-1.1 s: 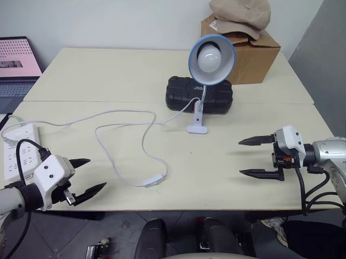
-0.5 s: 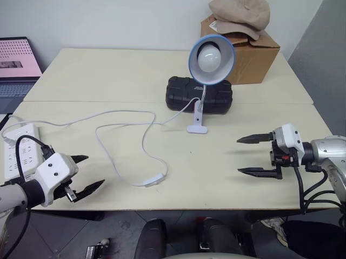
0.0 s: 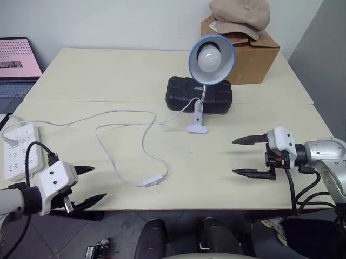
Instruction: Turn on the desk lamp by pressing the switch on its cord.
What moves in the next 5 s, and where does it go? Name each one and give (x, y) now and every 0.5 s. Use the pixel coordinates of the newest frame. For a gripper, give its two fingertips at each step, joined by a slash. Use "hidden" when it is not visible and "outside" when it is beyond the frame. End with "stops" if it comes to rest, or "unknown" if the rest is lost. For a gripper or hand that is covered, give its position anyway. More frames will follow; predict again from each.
white inline cord switch: (154, 180) (154, 180) (154, 180) (154, 179) (156, 173) (163, 165) (163, 165) (163, 165) (160, 165) (161, 161) (163, 158)
left gripper: (95, 168)/(107, 193) (130, 171)/(137, 198) (144, 173)/(150, 196) (152, 177)/(154, 183) (152, 171)/(155, 177) (159, 163)/(162, 171) (157, 162)/(162, 177) (158, 165)/(162, 174) (156, 164)/(158, 171) (157, 161)/(159, 168) (159, 159)/(161, 165)
right gripper: (232, 142)/(232, 170) (223, 156)/(225, 186) (221, 157)/(224, 188) (220, 153)/(222, 184) (215, 144)/(215, 173) (206, 140)/(204, 169) (207, 143)/(205, 171) (206, 142)/(204, 171) (194, 138)/(194, 169) (181, 142)/(182, 168) (170, 146)/(171, 168)

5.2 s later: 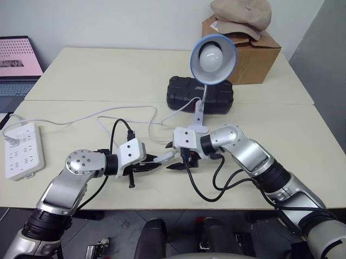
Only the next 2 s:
left gripper: (159, 158)/(162, 164) (159, 158)/(161, 164) (157, 158)/(160, 163) (156, 158)/(159, 163) (151, 156)/(156, 174)
right gripper: (165, 147)/(166, 167) (172, 145)/(172, 164) (180, 140)/(179, 163) (188, 135)/(187, 162) (198, 130)/(193, 156)

